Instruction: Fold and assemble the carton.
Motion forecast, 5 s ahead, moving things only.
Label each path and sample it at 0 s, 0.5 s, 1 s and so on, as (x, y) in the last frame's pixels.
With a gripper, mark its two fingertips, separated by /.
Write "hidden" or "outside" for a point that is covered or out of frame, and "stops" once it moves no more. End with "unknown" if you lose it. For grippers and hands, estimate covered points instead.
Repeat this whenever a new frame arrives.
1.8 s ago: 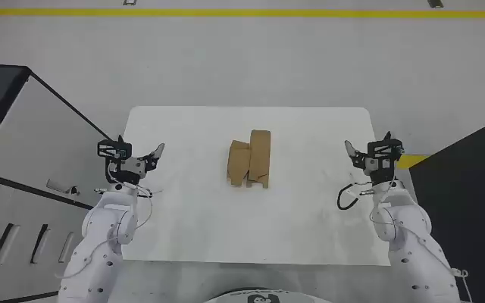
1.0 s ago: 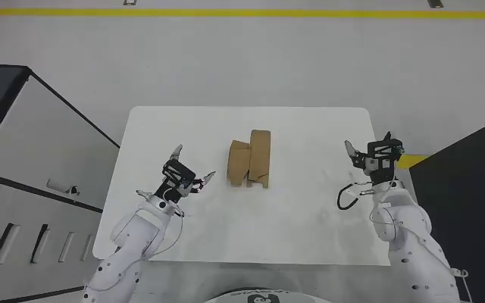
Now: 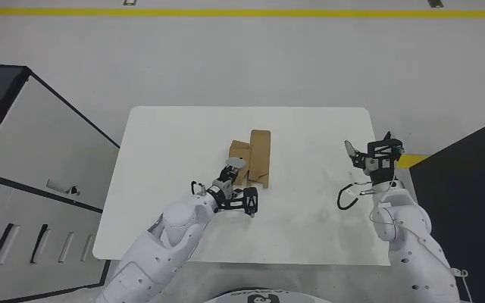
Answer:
brown cardboard carton: (250, 159) (250, 159) (250, 159) (250, 159) (250, 159) (250, 154) (251, 148) (254, 144) (258, 141) (251, 149) (243, 156)
robot's left gripper: (240, 156)/(241, 191) (244, 160)/(236, 191) (244, 161)/(236, 191) (245, 164)/(237, 192) (244, 167)/(240, 187) (239, 167)/(239, 172) (241, 151)/(241, 151) (240, 139)/(240, 140) (244, 140)/(244, 141) (235, 151)/(235, 151) (215, 156)/(215, 156)

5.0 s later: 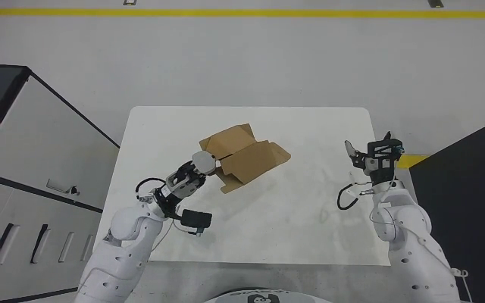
brown cardboard carton: (243, 156) (247, 151) (253, 149) (259, 150) (264, 160) (269, 171) (283, 190) (288, 191) (285, 178) (283, 168) (279, 156)
robot's left gripper: (215, 156)/(215, 156) (206, 150)/(207, 150) (203, 152)/(203, 152) (200, 142)/(201, 142) (198, 140)/(199, 140) (215, 162)/(216, 162) (226, 177)/(226, 177) (241, 182)/(242, 182) (242, 162)/(243, 162) (245, 157)/(245, 157) (253, 149)/(253, 149)

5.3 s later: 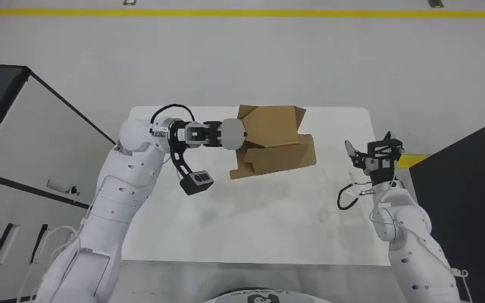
brown cardboard carton: (273, 142) (273, 139) (255, 146) (256, 148) (258, 150) (261, 156) (263, 157) (264, 162) (266, 169) (269, 176) (273, 180)
robot's left gripper: (248, 135)/(248, 135) (246, 132)/(246, 132) (223, 136)/(223, 136) (225, 137)/(226, 138) (227, 139)/(227, 140) (230, 143)/(230, 144) (232, 145)/(232, 145) (233, 149)/(234, 149) (239, 158)/(239, 158) (244, 165)/(244, 165) (246, 169)/(247, 169)
robot's right gripper: (343, 143)/(392, 136) (337, 143)/(384, 133) (323, 153)/(349, 136) (326, 149)/(336, 138) (330, 149)/(321, 145) (352, 141)/(314, 149) (341, 152)/(300, 155) (335, 158)/(291, 161) (333, 156)/(288, 168) (305, 159)/(280, 171) (288, 165)/(274, 174)

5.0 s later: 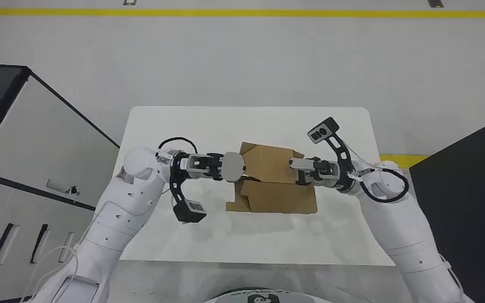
brown cardboard carton: (273, 180) (272, 181) (272, 182) (272, 183) (274, 182) (274, 182) (272, 184) (271, 185) (271, 188) stops
robot's left gripper: (246, 169)/(247, 169) (248, 170)/(248, 170) (240, 162)/(252, 172) (229, 158)/(253, 175) (234, 158)/(259, 175) (223, 144)/(252, 160) (224, 139)/(253, 155) (227, 139)/(256, 155) (230, 139)/(258, 156) (234, 142)/(261, 158) (227, 139)/(254, 156)
robot's right gripper: (288, 165)/(274, 174) (273, 168)/(272, 169) (270, 170)/(270, 170) (267, 175)/(267, 175) (265, 178)/(265, 178) (282, 168)/(282, 168) (280, 178)/(279, 178) (277, 185)/(276, 185) (274, 193)/(274, 193) (273, 200)/(272, 200) (278, 186)/(278, 186)

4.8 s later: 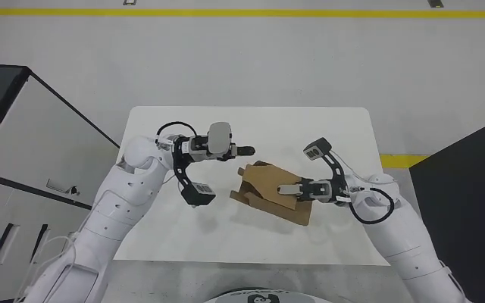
brown cardboard carton: (272, 192) (272, 190) (273, 189) (274, 188) (276, 187) (280, 180) (282, 172) (281, 165) (286, 158) stops
robot's left gripper: (227, 136)/(255, 152) (230, 144)/(258, 162) (231, 144)/(259, 161) (235, 149)/(263, 167) (235, 146)/(262, 164) (215, 127)/(244, 140) (214, 124)/(241, 141) (209, 128)/(237, 147) (206, 113)/(233, 145) (196, 93)/(225, 142) (195, 94)/(221, 137)
robot's right gripper: (276, 192)/(275, 192) (279, 184)/(278, 184) (274, 199)/(274, 199) (272, 205)/(271, 205) (272, 203)/(272, 203) (291, 172)/(291, 172) (293, 175)/(292, 175) (285, 165)/(284, 165) stops

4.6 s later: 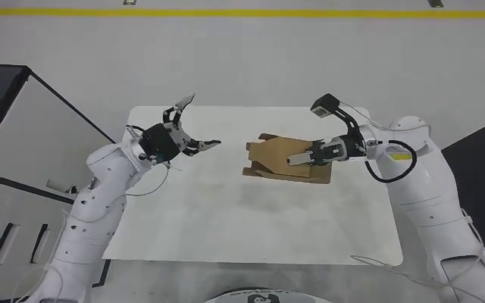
brown cardboard carton: (287, 158) (288, 157) (289, 156) (283, 147) (282, 147) (283, 145) (283, 148) (286, 153) (282, 162) (281, 167) (280, 173)
robot's left gripper: (191, 92)/(221, 144) (201, 99)/(221, 134) (227, 129)/(228, 129) (245, 138)/(246, 138) (256, 145)/(256, 145) (262, 153)/(262, 154) (262, 151)/(262, 151) (255, 146)/(255, 147) (254, 143)/(254, 144) (254, 144)/(254, 145) (257, 148)/(257, 149)
robot's right gripper: (287, 163)/(287, 163) (286, 163)/(286, 163) (286, 159)/(286, 159) (281, 147)/(281, 147) (278, 147)/(278, 147) (278, 144)/(278, 144) (280, 145)/(280, 145) (287, 156)/(287, 156) (280, 174)/(280, 174) (278, 175)/(277, 175) (278, 178)/(278, 178)

